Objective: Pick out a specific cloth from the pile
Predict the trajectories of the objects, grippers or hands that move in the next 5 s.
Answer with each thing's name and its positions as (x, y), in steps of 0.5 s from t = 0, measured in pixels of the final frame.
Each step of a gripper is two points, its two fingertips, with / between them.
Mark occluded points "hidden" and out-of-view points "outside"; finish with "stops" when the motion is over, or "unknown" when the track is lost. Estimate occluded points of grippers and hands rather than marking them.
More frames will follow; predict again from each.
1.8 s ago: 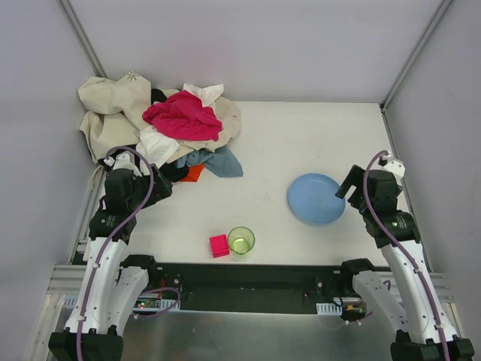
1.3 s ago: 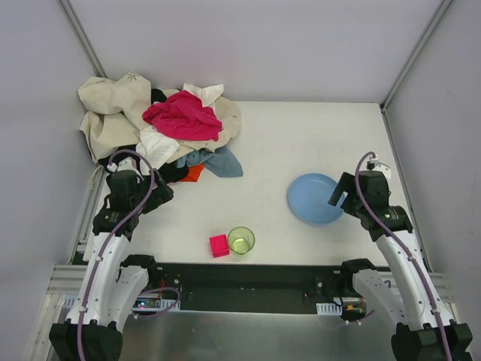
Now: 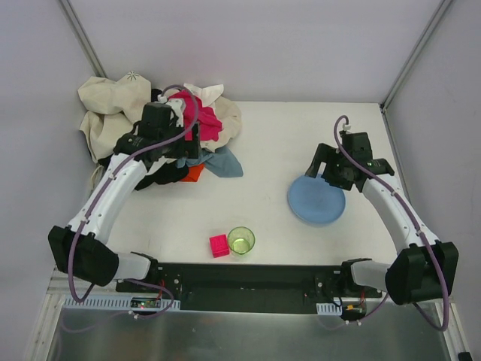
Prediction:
orange drawstring shorts: (174, 161) hidden hidden (174, 161) (174, 161) (174, 161) (174, 161) (183, 159) (186, 159) (179, 164) (178, 167)
magenta cloth: (183, 118) (183, 118) (183, 118) (183, 118) (182, 117) (182, 115) (181, 115) (179, 107) (160, 96) hidden hidden
grey-blue cloth: (210, 158) (210, 158) (210, 158) (210, 158) (209, 155) (207, 150) (205, 148) (203, 142) (188, 134) (168, 132) (165, 141)
black cloth: (140, 168) (140, 168) (140, 168) (140, 168) (140, 168) (140, 168) (140, 168) (143, 168) (149, 167) (147, 168) (146, 174)
large beige cloth: (147, 117) (147, 117) (147, 117) (147, 117) (147, 117) (147, 116) (147, 116) (143, 115) (140, 113) (138, 111) (138, 116)
white cloth: (175, 128) (175, 128) (175, 128) (175, 128) (175, 128) (175, 128) (175, 128) (175, 124) (165, 121) (157, 126) (161, 124)
robot's left gripper: (177, 147)/(203, 149) (200, 157)/(225, 165) (213, 157)/(235, 167) (222, 149)/(239, 163) (215, 141)/(231, 154) (211, 133)/(221, 140) (218, 141)/(218, 141) (220, 120)/(220, 120) (182, 90)/(182, 90) (132, 104)/(132, 104) (129, 144)/(129, 144)
robot's right gripper: (308, 174)/(331, 178) (306, 185)/(329, 189) (306, 185)/(329, 189) (305, 190)/(328, 193) (305, 191)/(327, 194) (304, 193)/(326, 196) (303, 192)/(326, 195) (303, 193)/(325, 196) (301, 190)/(323, 193) (297, 190)/(319, 192) (295, 190)/(317, 193)

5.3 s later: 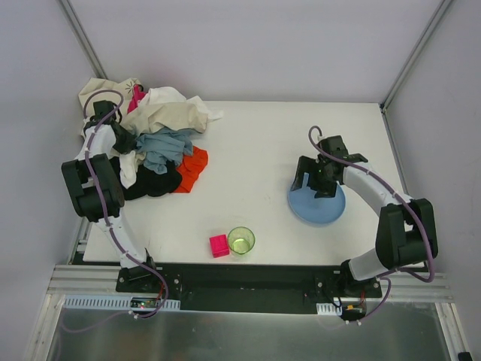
grey-blue cloth: (164, 147) (169, 145) (170, 145) (170, 145) (170, 145) (171, 144) (174, 139) (178, 134) (178, 125) (176, 112) (172, 116)
black cloth: (146, 178) (146, 179) (144, 180) (142, 179) (141, 178) (141, 177) (141, 173) (148, 168) (145, 158) (137, 144) (132, 144)
large beige cloth: (138, 118) (138, 118) (138, 118) (138, 118) (138, 118) (138, 118) (138, 116) (139, 113) (141, 110) (143, 104) (144, 104)
white cloth: (164, 123) (165, 124) (165, 124) (165, 124) (165, 124) (165, 124) (165, 123) (167, 120) (170, 116) (174, 109) (174, 109)
robot's left gripper: (133, 148)/(133, 148) (120, 155)/(138, 137) (126, 159)/(145, 142) (150, 182)/(170, 168) (163, 188)/(181, 172) (166, 180)/(183, 165) (163, 164)/(181, 151) (169, 157)/(177, 152) (172, 149)/(172, 149) (157, 109)/(158, 109) (124, 106)/(124, 105)

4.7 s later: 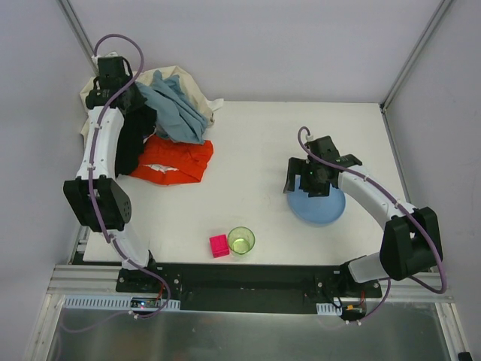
orange drawstring shorts: (174, 160) (174, 160) (174, 160) (174, 160) (174, 160) (174, 160) (174, 161) (174, 161) (178, 161) (186, 160) (202, 155)
grey-blue cloth: (173, 110) (171, 120) (170, 126) (170, 126) (170, 126) (170, 126) (170, 126) (170, 126) (172, 125) (175, 123) (176, 121)
black cloth: (134, 138) (131, 148) (130, 153) (130, 154) (130, 154) (130, 154) (130, 154) (130, 155) (133, 156) (137, 161) (140, 166)
large beige cloth: (143, 103) (145, 105) (146, 105) (146, 105) (146, 105) (146, 105) (146, 105) (146, 105) (147, 106) (150, 107) (152, 109)
robot's left gripper: (140, 97)/(141, 97) (125, 120)/(125, 119) (129, 130)/(130, 130) (131, 130)/(132, 130) (132, 131)/(132, 130) (132, 130)/(133, 130) (132, 130)/(133, 130) (132, 130)/(133, 130) (134, 131)/(134, 131) (137, 134)/(137, 133) (137, 136)/(138, 135)
robot's right gripper: (286, 191)/(308, 190) (283, 191)/(305, 189) (261, 179)/(282, 175) (223, 173)/(242, 171) (205, 169)/(219, 173) (198, 171)/(207, 175) (191, 168)/(197, 171) (193, 171)/(194, 172) (198, 166)/(199, 166) (204, 153)/(205, 153) (221, 127)/(221, 127)

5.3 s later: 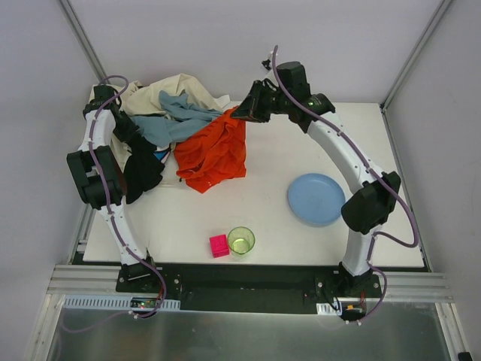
orange drawstring shorts: (213, 151) (213, 165) (219, 166) (218, 167) (217, 168) (204, 174) (202, 174) (207, 168) (225, 146) (279, 117) (282, 129)
grey-blue cloth: (176, 120) (182, 126) (182, 126) (181, 126) (180, 126) (177, 128) (178, 127) (178, 125) (176, 127) (184, 132) (185, 133)
robot's left gripper: (138, 137)/(138, 136) (138, 136)/(138, 136) (138, 136)/(138, 136) (138, 136)/(139, 136) (139, 136)/(139, 136) (139, 136)/(139, 136) (139, 136)/(139, 136) (139, 136)/(139, 136) (139, 136)/(139, 136) (137, 136)/(140, 133) (122, 126)/(142, 110)
robot's right gripper: (233, 115)/(234, 115) (240, 148)/(250, 148) (244, 147)/(266, 141) (243, 151)/(263, 146) (221, 156)/(239, 154) (200, 171)/(217, 168) (212, 172)/(212, 172) (216, 154)/(216, 154) (233, 124)/(233, 124) (283, 84)/(283, 84) (289, 93)/(289, 93)

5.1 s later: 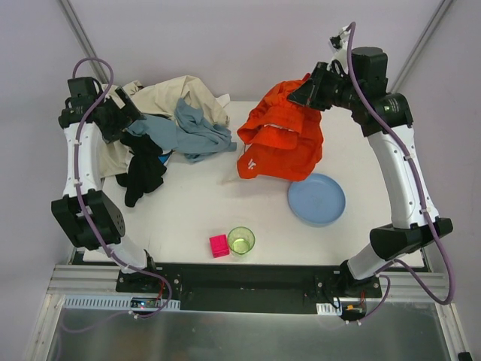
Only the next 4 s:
orange drawstring shorts: (283, 132) (311, 125) (340, 119) (345, 142) stops
robot's left gripper: (124, 129)/(144, 114) (138, 147)/(162, 136) (165, 161)/(190, 156) (175, 165)/(199, 158) (174, 165)/(198, 157) (171, 167)/(195, 159) (164, 168)/(190, 162) (152, 172)/(180, 169) (147, 166)/(176, 163)
robot's right gripper: (292, 94)/(292, 94) (327, 79)/(327, 79) (354, 78)/(354, 78) (347, 132)/(347, 132) (342, 149)/(344, 149) (334, 129)/(356, 136) (312, 131)/(336, 133) (315, 151)/(341, 152) (330, 171)/(359, 173)

